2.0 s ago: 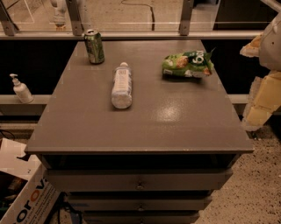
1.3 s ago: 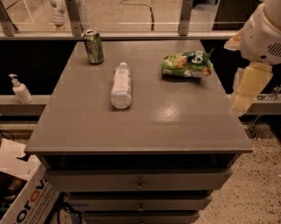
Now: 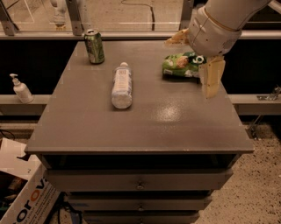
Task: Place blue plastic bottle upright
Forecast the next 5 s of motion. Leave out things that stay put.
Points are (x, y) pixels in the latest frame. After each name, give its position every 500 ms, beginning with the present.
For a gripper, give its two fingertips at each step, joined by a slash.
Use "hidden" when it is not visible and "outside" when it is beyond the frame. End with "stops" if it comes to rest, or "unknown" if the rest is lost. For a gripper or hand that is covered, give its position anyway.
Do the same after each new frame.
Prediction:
robot gripper: (165, 44)/(208, 98) (162, 44)/(208, 97) (157, 42)/(205, 94) (149, 45)/(201, 91) (138, 49)/(195, 89) (129, 53)/(189, 83) (120, 56)/(180, 77) (112, 63)/(172, 77) (105, 67)/(165, 77) (101, 68)/(160, 75) (101, 70)/(158, 75)

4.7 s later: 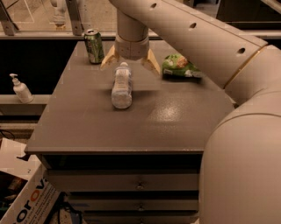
clear plastic water bottle with white cap: (122, 87) (122, 87) (122, 87) (122, 87) (122, 87) (122, 87) (122, 87) (123, 86) (125, 86) (127, 85) (127, 84)
robot gripper: (101, 69)/(159, 74) (101, 71)/(157, 76) (100, 73)/(156, 77) (101, 76)/(154, 80) (103, 79)/(150, 83) (106, 82)/(147, 86) (105, 83)/(146, 87) (104, 83)/(147, 87) (110, 83)/(144, 86) (115, 83)/(141, 86) (116, 83)/(140, 85)

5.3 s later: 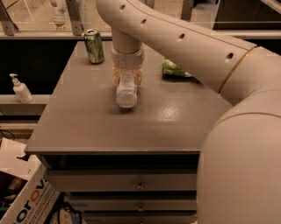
clear plastic water bottle with white cap: (127, 84) (127, 81) (124, 78) (121, 75) (118, 73) (114, 68) (113, 67) (110, 62) (105, 53) (96, 47) (87, 44)
robot gripper: (115, 83)/(139, 84) (112, 79)/(139, 79) (108, 76)/(135, 74) (104, 73)/(129, 70) (100, 70)/(123, 66) (95, 65)/(117, 60) (95, 64)/(116, 58) (91, 59)/(111, 52) (87, 50)/(105, 41) (79, 43)/(96, 35) (70, 41)/(88, 32)

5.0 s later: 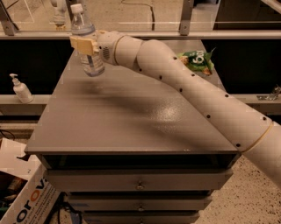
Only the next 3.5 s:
clear plastic water bottle with white cap: (87, 44) (81, 50) (79, 58) (79, 61) stops
robot gripper: (70, 41)/(88, 32) (65, 47)/(83, 37) (62, 55)/(80, 45) (62, 59)/(80, 49) (62, 59)/(80, 49) (62, 60)/(81, 50) (65, 63)/(84, 52) (69, 79)/(109, 57)

